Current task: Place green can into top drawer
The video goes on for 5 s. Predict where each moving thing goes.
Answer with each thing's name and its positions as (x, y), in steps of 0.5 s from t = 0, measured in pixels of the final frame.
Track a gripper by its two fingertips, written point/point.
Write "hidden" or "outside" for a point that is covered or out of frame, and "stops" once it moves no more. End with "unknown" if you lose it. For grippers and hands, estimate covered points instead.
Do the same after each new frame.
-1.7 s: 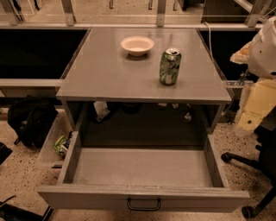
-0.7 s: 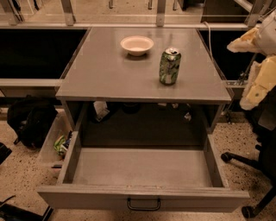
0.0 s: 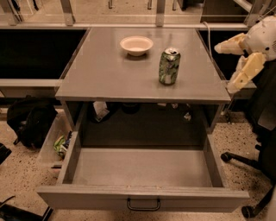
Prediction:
robot gripper with yellow fingers: (216, 49)/(230, 90) (213, 37)/(224, 78) (211, 25)/(219, 66) (208, 12)/(213, 54) (207, 2)/(211, 44) (207, 2)/(208, 43) (198, 11)/(199, 50) (187, 23)/(189, 58) (182, 31)/(184, 62) (177, 36)/(179, 65) (172, 41)/(174, 67)

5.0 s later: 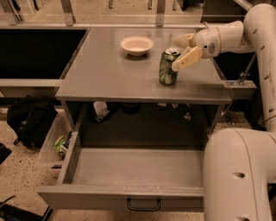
green can: (170, 66) (170, 66) (170, 66) (170, 66) (170, 66) (173, 67) (182, 67) (200, 62) (212, 75) (212, 101) (183, 135)
robot gripper with yellow fingers: (172, 41)/(174, 67) (168, 43)/(169, 68) (164, 45)/(165, 68) (161, 50)/(162, 63) (161, 51)/(162, 62) (164, 51)/(165, 62) (173, 51)/(174, 62) (189, 42)/(189, 58) (199, 52)/(199, 73) (199, 77)/(199, 100) (173, 116)/(172, 135)

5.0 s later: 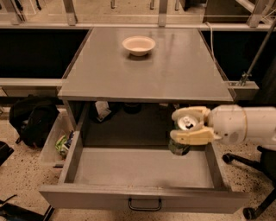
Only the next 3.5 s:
green can: (183, 135) (169, 140) (162, 149) (160, 156) stops
robot gripper with yellow fingers: (173, 116)/(172, 135) (160, 122)/(159, 139) (154, 132)/(152, 149) (151, 140)/(149, 157) (149, 140)/(147, 157) (148, 140)/(146, 156) stops

